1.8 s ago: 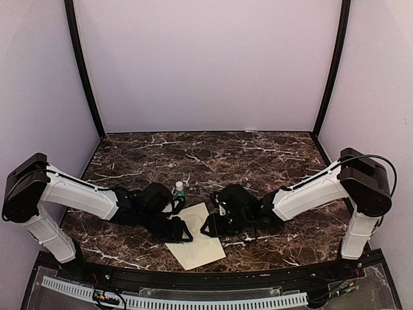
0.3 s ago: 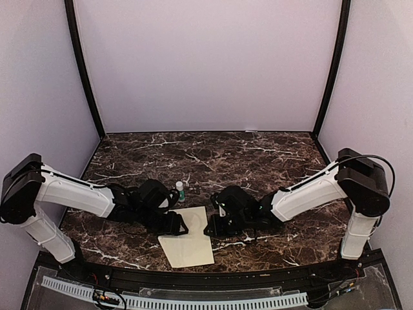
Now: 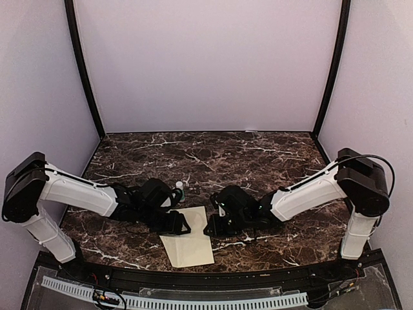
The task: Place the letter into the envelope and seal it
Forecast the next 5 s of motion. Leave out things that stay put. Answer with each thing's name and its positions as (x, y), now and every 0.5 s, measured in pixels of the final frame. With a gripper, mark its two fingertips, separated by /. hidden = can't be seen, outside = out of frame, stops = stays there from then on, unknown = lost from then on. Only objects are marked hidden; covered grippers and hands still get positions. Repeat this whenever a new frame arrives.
robot's left gripper: (178, 232)/(190, 231) (178, 231)/(190, 231) (176, 244)/(190, 243) (176, 252)/(189, 251) (179, 253)/(192, 252) (182, 253)/(195, 251) (184, 253)/(197, 251) (177, 239)/(192, 238) (154, 209)/(170, 204) (143, 222)/(155, 217) (138, 171)/(149, 164)
robot's right gripper: (204, 232)/(208, 232) (204, 232)/(208, 232) (201, 231)/(208, 231) (205, 239)/(213, 238) (203, 243)/(210, 243) (203, 244)/(208, 244) (203, 244)/(208, 244) (205, 239)/(216, 239) (220, 214)/(238, 214) (220, 220)/(233, 221) (194, 196)/(210, 193)

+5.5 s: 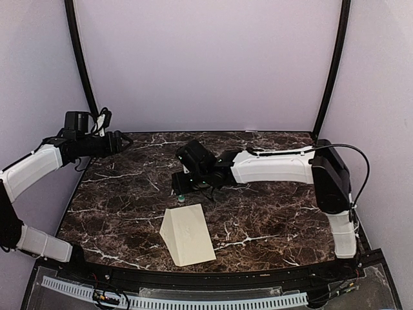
green and white glue stick: (180, 192) (178, 193) (178, 191) (177, 189) (177, 187) (177, 189) (176, 191) (176, 191) (178, 190) (180, 187) (159, 165)
small translucent glue cap: hidden hidden hidden hidden (185, 174) (185, 176) (185, 177) (185, 177) (187, 176) (193, 172) (211, 163)
robot's left gripper: (120, 146)/(132, 142) (117, 146)/(130, 143) (132, 150)/(142, 150) (166, 170)/(167, 183) (179, 189)/(179, 201) (179, 192)/(179, 197) (179, 192)/(180, 196) (180, 191)/(180, 196) (179, 191)/(180, 196) (182, 188)/(183, 193) (179, 187)/(180, 191)
robot's right gripper: (174, 185)/(190, 182) (175, 186)/(182, 184) (182, 183)/(186, 181) (185, 161)/(189, 160) (175, 176)/(178, 175) (174, 179)/(178, 178) (179, 173)/(186, 172) (179, 177)/(183, 176) (180, 175)/(183, 175) (187, 172)/(190, 171) (205, 153)/(209, 153)

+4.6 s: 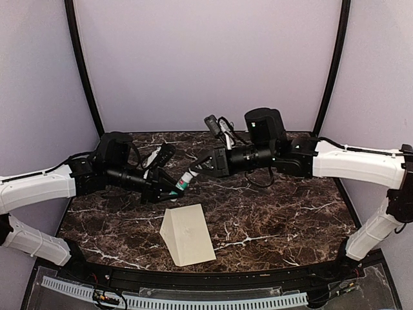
green and white glue stick: (181, 186) (150, 157) (121, 135) (123, 137) (125, 138) (145, 144) (165, 151) (176, 154) (176, 155) (179, 157) (188, 146)
small translucent glue cap: (194, 170) (217, 160) hidden hidden (249, 176) stops
robot's left gripper: (182, 189)/(183, 194) (166, 172)/(168, 175) (123, 137)/(126, 138) (125, 140)/(128, 141) (126, 140)/(130, 142) (157, 149)/(157, 152) (181, 148)/(177, 152) (183, 158)/(179, 163) (184, 159)/(180, 163) (190, 159)/(181, 171) (191, 162)/(184, 171)
robot's right gripper: (192, 167)/(195, 166) (211, 155)/(216, 154) (241, 162)/(245, 161) (245, 171)/(252, 170) (243, 172)/(256, 170) (233, 130)/(245, 130) (200, 140)/(202, 133) (170, 156)/(172, 147) (172, 150)/(173, 145) (174, 149)/(175, 146) (183, 138)/(184, 135)

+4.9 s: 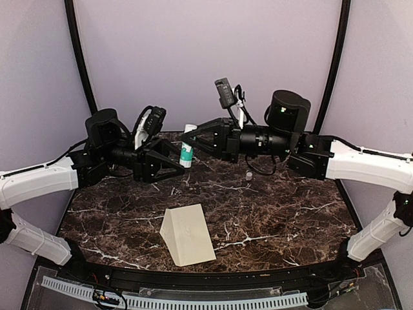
green and white glue stick: (188, 146) (187, 147) (186, 148) (185, 149) (186, 145) (186, 143) (186, 146) (187, 153) (187, 160) (185, 148) (178, 142)
robot's left gripper: (191, 161)/(184, 171) (192, 163)/(184, 173) (191, 165)/(185, 172) (191, 167)/(188, 171) (194, 159)/(193, 164) (189, 154)/(191, 157) (190, 158)/(191, 161) (193, 171)/(190, 175) (193, 177)/(189, 182) (191, 161)/(190, 166) (178, 151)/(181, 155)
robot's right gripper: (183, 137)/(184, 135) (181, 139)/(182, 137) (180, 142)/(181, 140) (180, 140)/(182, 138) (181, 136)/(185, 134) (180, 133)/(185, 131) (192, 133)/(207, 128) (194, 149)/(195, 140) (181, 154)/(180, 151) (180, 140)/(181, 138) (168, 132)/(174, 132)

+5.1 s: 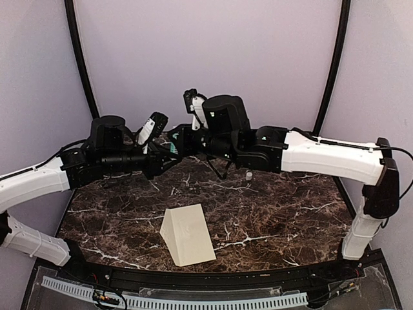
green and white glue stick: (175, 142) (179, 138) (186, 154) (183, 154) (182, 150) (180, 143) (185, 157) (183, 152) (181, 143) stops
robot's left gripper: (177, 154)/(180, 157) (182, 149)/(185, 153) (192, 168)/(190, 174) (191, 170)/(187, 175) (191, 163)/(189, 169) (187, 154)/(188, 159) (192, 172)/(189, 178) (192, 164)/(190, 170) (182, 150)/(185, 155) (181, 153)/(185, 157) (188, 156)/(189, 161)
robot's right gripper: (169, 135)/(174, 135) (186, 143)/(198, 140) (197, 149)/(195, 140) (182, 157)/(180, 152) (179, 151)/(179, 148) (176, 145)/(179, 140) (176, 155)/(175, 149) (175, 144)/(175, 140) (170, 130)/(175, 129) (171, 138)/(181, 136) (202, 129)/(212, 123)

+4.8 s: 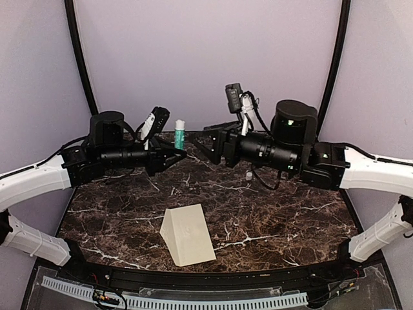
green and white glue stick: (179, 139) (186, 154) (185, 156) (184, 151) (182, 144) (179, 144) (179, 143) (179, 143) (179, 144) (180, 144) (183, 150)
robot's left gripper: (182, 150)/(186, 154) (192, 169)/(190, 175) (192, 174)/(189, 179) (193, 165)/(192, 171) (183, 153)/(186, 157) (181, 153)/(185, 157) (187, 153)/(186, 157) (187, 160)/(185, 165) (187, 161)/(184, 166) (190, 155)/(184, 169) (180, 137)/(174, 153)
robot's right gripper: (190, 136)/(204, 130) (192, 151)/(194, 140) (177, 155)/(177, 150) (177, 147)/(179, 143) (171, 135)/(177, 133) (170, 146)/(184, 142) (189, 139)/(198, 134) (176, 151)/(179, 145) (175, 149)/(176, 146) (178, 148)/(179, 145) (179, 155)/(181, 152)

